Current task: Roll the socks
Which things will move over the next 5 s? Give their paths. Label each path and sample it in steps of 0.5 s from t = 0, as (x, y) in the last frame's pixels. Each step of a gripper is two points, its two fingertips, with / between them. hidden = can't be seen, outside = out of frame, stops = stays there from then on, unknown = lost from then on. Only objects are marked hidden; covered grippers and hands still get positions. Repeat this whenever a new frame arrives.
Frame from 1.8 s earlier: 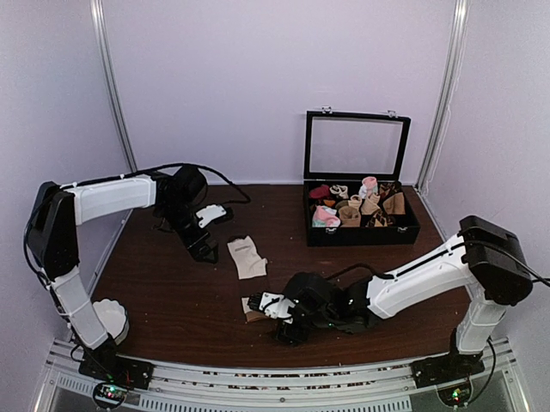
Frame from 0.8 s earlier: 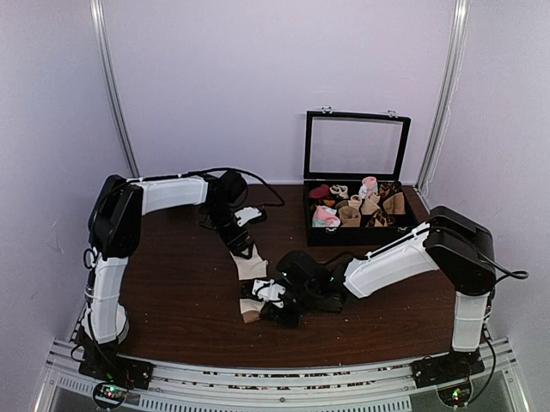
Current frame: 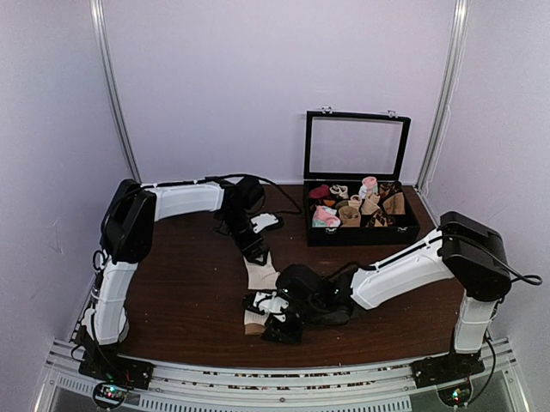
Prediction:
cream and brown sock: (260, 292) (260, 292) (261, 283) (261, 278) (262, 278) (265, 277) (269, 275) (266, 272) (264, 279) stops
robot's left gripper: (252, 247)/(265, 264) (249, 238)/(263, 258) (222, 269)/(228, 296) (245, 295)/(245, 319) (254, 302)/(253, 318) (254, 309)/(254, 310) (256, 309)/(256, 309) (253, 307)/(253, 307) (254, 316)/(254, 316) stops
robot's right gripper: (263, 337)/(266, 326) (266, 331)/(266, 331) (264, 320)/(264, 319) (264, 316)/(264, 316) (265, 317)/(265, 317) (264, 316)/(266, 316) (275, 309)/(282, 309) (297, 304)/(320, 291) (283, 315)/(298, 290) (259, 327)/(261, 311) (263, 324)/(265, 313)

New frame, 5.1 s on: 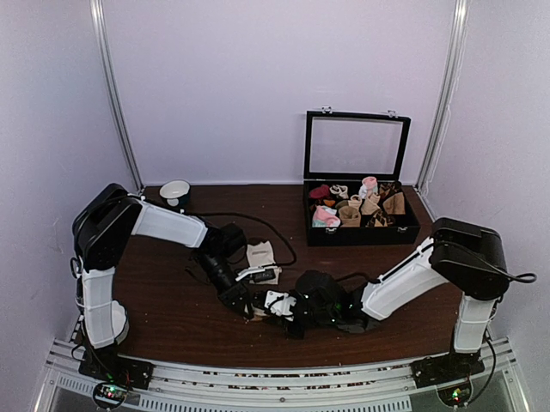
robot's left gripper: (251, 317)/(251, 317) (248, 309)/(250, 314) (238, 291)/(238, 305) (254, 300)/(251, 316) (254, 301)/(250, 316) (262, 302)/(256, 320) (260, 310)/(254, 325) (268, 305)/(262, 320) (263, 309)/(259, 320) (261, 313)/(260, 316) (260, 308)/(260, 309)
robot's right gripper: (264, 320)/(265, 314) (260, 311)/(260, 311) (264, 309)/(264, 309) (269, 310)/(269, 310) (271, 311)/(271, 311) (272, 312)/(272, 312) (273, 313)/(273, 313) (273, 314)/(273, 314) (273, 314)/(273, 314) (274, 316)/(274, 316) (286, 302)/(293, 302)

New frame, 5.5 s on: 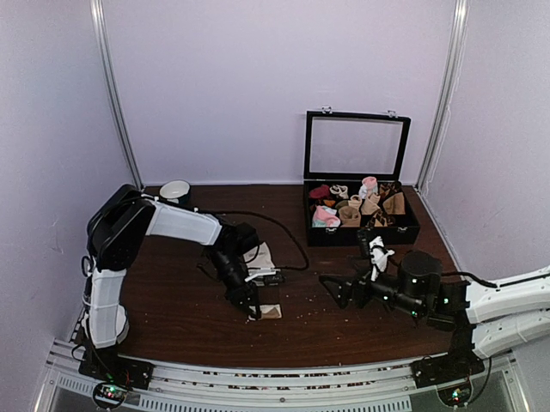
robot's left gripper: (258, 318)/(258, 318) (254, 321)/(254, 321) (254, 320)/(254, 320) (253, 320)/(253, 320) (252, 321)/(252, 321) (251, 321)/(251, 321) (239, 285)/(239, 296) (248, 307)/(246, 318) (261, 306)/(260, 316) (260, 315)/(258, 325) (261, 318)/(261, 319)
robot's right gripper: (321, 277)/(346, 260) (296, 305)/(305, 285) (262, 327)/(263, 316) (261, 327)/(261, 318) (266, 322)/(266, 314) (264, 320)/(264, 320) (267, 322)/(267, 322) (272, 319)/(272, 319) (275, 321)/(275, 321) (273, 322)/(273, 322) (273, 320)/(278, 320)

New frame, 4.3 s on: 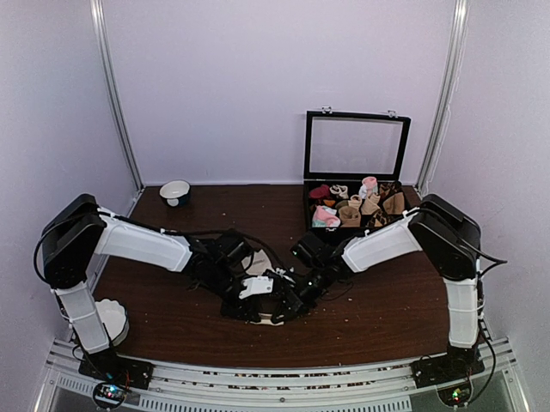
cream and brown sock: (264, 287) (264, 288) (269, 284) (267, 282) (265, 282) (264, 284) (263, 284) (261, 285) (260, 286) (265, 296) (267, 298)
robot's left gripper: (261, 312)/(259, 321) (259, 320)/(259, 320) (265, 315)/(265, 316) (264, 314)/(265, 315) (258, 318)/(258, 318) (258, 316)/(258, 316) (257, 317)/(257, 317) (255, 318)/(256, 318) (241, 286)/(243, 296) (238, 296)/(237, 308) (256, 318)/(253, 329)
robot's right gripper: (274, 322)/(274, 322) (273, 322)/(273, 322) (277, 317)/(284, 316) (300, 313)/(317, 302) (303, 287)/(328, 265) (268, 323)/(270, 307) (268, 325)/(268, 312) (267, 314)/(267, 313) (268, 319)/(268, 318) (273, 335)/(273, 335) (271, 328)/(271, 328)

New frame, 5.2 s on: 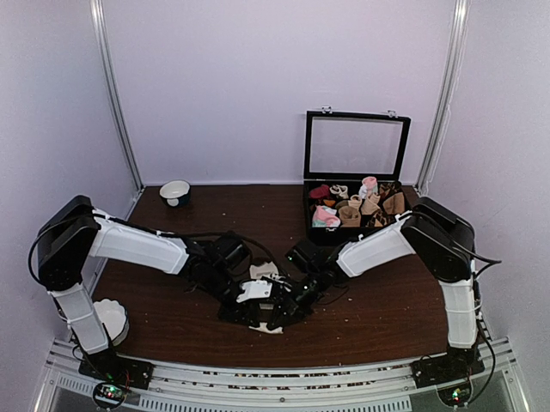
cream and brown sock: (267, 297) (269, 296) (270, 293) (269, 291) (267, 290) (266, 290) (266, 289) (265, 285) (263, 283) (264, 285) (267, 286)
robot's left gripper: (260, 316)/(258, 326) (259, 324)/(258, 325) (266, 322)/(265, 323) (263, 318)/(263, 318) (259, 317)/(260, 317) (259, 316)/(259, 316) (259, 316)/(259, 316) (252, 307)/(250, 312) (248, 298)/(246, 311) (255, 305)/(251, 321) (255, 310)/(254, 312)
robot's right gripper: (270, 327)/(270, 327) (268, 326)/(270, 326) (273, 317)/(279, 318) (298, 308)/(318, 297) (306, 296)/(328, 274) (268, 320)/(271, 303) (271, 324)/(271, 314) (270, 314)/(270, 313) (262, 311)/(262, 311) stops

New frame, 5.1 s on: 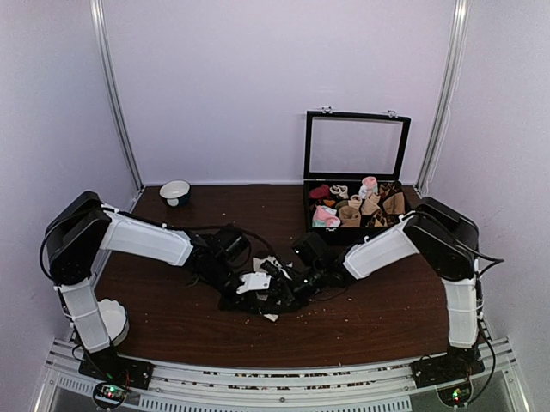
robot's left gripper: (258, 311)/(258, 312) (263, 312)/(263, 313) (263, 315)/(263, 315) (261, 319)/(261, 319) (261, 318)/(261, 319) (260, 319)/(260, 319) (253, 308)/(252, 315) (250, 299)/(248, 309) (256, 309)/(253, 320) (260, 311)/(256, 321) (264, 314)/(263, 316)
robot's right gripper: (262, 312)/(266, 313) (290, 312)/(298, 311) (315, 283)/(333, 276) (308, 285)/(331, 268) (267, 329)/(273, 308) (265, 328)/(267, 318) (268, 321)/(268, 319) (269, 318)/(270, 317) (265, 316)/(266, 316) (264, 315)/(265, 315) (268, 313)/(272, 314)

